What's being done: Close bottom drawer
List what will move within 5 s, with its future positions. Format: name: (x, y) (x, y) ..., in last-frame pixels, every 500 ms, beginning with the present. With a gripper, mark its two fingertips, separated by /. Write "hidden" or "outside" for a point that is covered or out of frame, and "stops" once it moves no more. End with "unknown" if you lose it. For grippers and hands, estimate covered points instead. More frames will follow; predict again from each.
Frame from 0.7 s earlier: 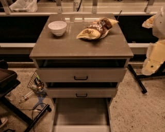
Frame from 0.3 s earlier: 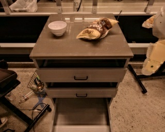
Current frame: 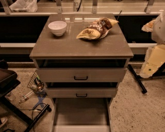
robot gripper: (142, 29)/(143, 77) (138, 53)/(138, 97) (134, 73)/(132, 113) (133, 76)/(130, 114) (130, 82)/(125, 119) (127, 93)/(122, 126) (124, 106)/(120, 128) (122, 118)/(121, 128) (126, 129)/(126, 131) (124, 129)/(124, 131) outside

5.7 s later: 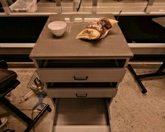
gray drawer with black handle: (81, 118) (81, 118) (81, 118) (81, 117) (81, 116) (81, 114) (81, 113) (82, 110) (82, 109) (82, 106) (82, 103)
robot gripper: outside outside outside outside outside outside (100, 129)/(100, 131) (100, 122)/(100, 124) (101, 120)/(100, 122) (99, 113)/(99, 115) (97, 107)/(97, 109)

